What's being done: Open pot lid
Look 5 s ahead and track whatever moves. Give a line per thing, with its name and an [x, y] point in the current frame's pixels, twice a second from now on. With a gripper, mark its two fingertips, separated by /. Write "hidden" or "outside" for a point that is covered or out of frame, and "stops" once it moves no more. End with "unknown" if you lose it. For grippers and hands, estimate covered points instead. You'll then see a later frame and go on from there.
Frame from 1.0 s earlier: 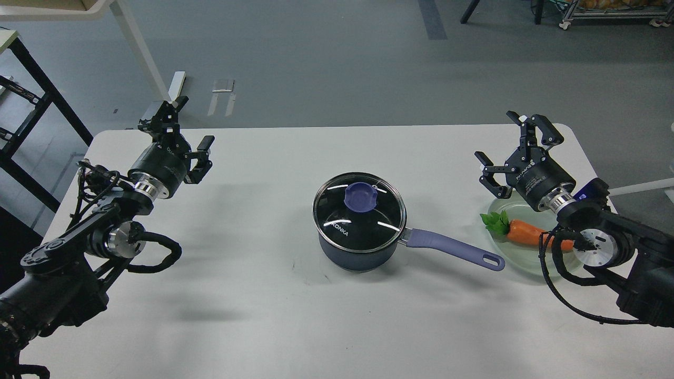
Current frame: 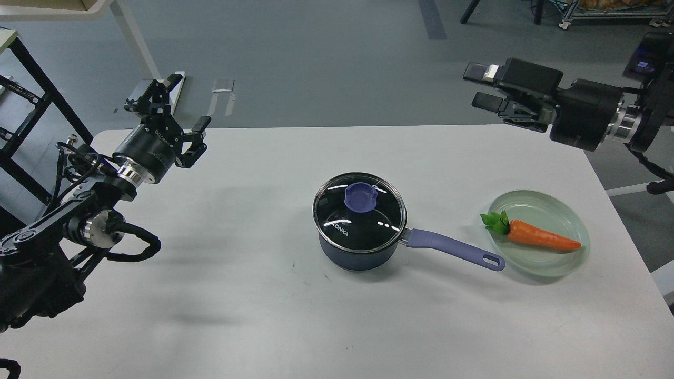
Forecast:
robot's left gripper: [176, 76]/[204, 114] [179, 70]/[207, 110] [180, 69]/[209, 109] [181, 70]/[210, 109] [185, 68]/[213, 108] [206, 62]/[224, 102] [320, 105]/[298, 106] [376, 190]/[356, 151] [389, 218]/[376, 173] [386, 217]/[373, 173] [378, 216]/[364, 174]
robot's right gripper: [459, 82]/[469, 103] [460, 250]/[473, 207] [454, 262]/[465, 223] [446, 269]/[458, 240] [447, 266]/[455, 247] [446, 261]/[451, 248] [447, 264]/[452, 252] [447, 269]/[452, 256] [447, 270]/[452, 257] [444, 262]/[449, 249] [444, 262]/[450, 249]

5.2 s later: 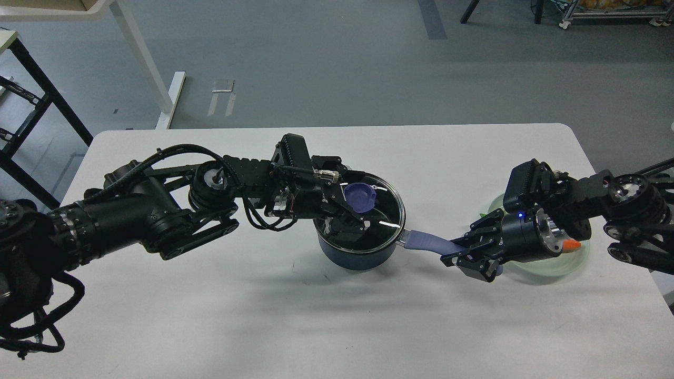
glass pot lid with purple knob: [359, 213] [361, 210] [329, 193] [236, 189] [185, 242] [191, 251] stops
robot's left gripper: [378, 220]/[363, 179] [378, 214]/[370, 193] [369, 181]/[360, 160] [212, 182]/[198, 165] [204, 231]/[190, 215] [199, 245]/[185, 225] [206, 252]/[182, 220] [198, 185]/[171, 185] [143, 96]/[149, 136] [126, 63]/[151, 107] [165, 87]/[191, 126]
robot's right gripper: [445, 262]/[450, 249] [445, 265]/[450, 252] [446, 265]/[451, 252] [446, 265]/[451, 252] [445, 266]/[450, 253] [446, 265]/[451, 252] [446, 265]/[451, 252] [446, 268]/[453, 249] [447, 261]/[464, 228] [446, 124]/[470, 118] [495, 39]/[481, 80]

